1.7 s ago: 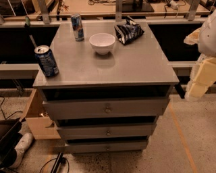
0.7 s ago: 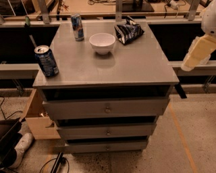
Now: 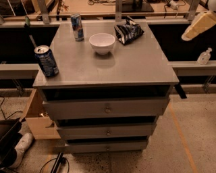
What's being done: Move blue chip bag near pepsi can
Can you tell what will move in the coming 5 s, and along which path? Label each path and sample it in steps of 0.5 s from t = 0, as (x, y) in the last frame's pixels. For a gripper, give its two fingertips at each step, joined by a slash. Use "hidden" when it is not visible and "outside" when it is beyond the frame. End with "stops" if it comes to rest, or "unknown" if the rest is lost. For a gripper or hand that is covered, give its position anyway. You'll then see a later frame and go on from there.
robot gripper: (185, 39)/(189, 32) (183, 35)/(187, 29) (173, 32)/(177, 27) (157, 30)/(161, 24) (144, 29)/(147, 22) (137, 29)/(140, 23) (130, 32)/(133, 25) (124, 36)/(127, 27) (120, 40)/(123, 30) (121, 35)/(123, 29) (122, 33)/(123, 29)

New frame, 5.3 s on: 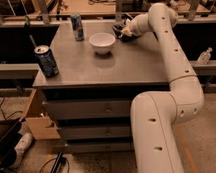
blue chip bag: (126, 29) (125, 25) (123, 15) (126, 5) (134, 1) (134, 1) hidden hidden hidden hidden hidden
robot gripper: (122, 32)/(123, 29) (121, 27)/(122, 25) (120, 16)/(122, 13) (122, 8)/(123, 5) outside outside outside outside outside outside outside

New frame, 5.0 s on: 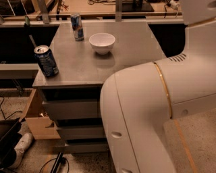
blue chip bag: hidden hidden hidden hidden hidden hidden hidden hidden hidden (181, 6) (143, 17)

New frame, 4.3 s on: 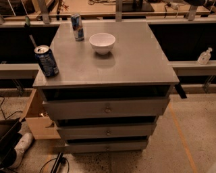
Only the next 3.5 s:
blue chip bag: (194, 2) (156, 13) (117, 25) (90, 35) (92, 43) (93, 43) (93, 42) (92, 51)
robot gripper: outside outside outside (83, 26)/(88, 29) (84, 36)/(89, 38) (84, 36)/(89, 37) (84, 35)/(90, 37) (73, 35)/(100, 36)

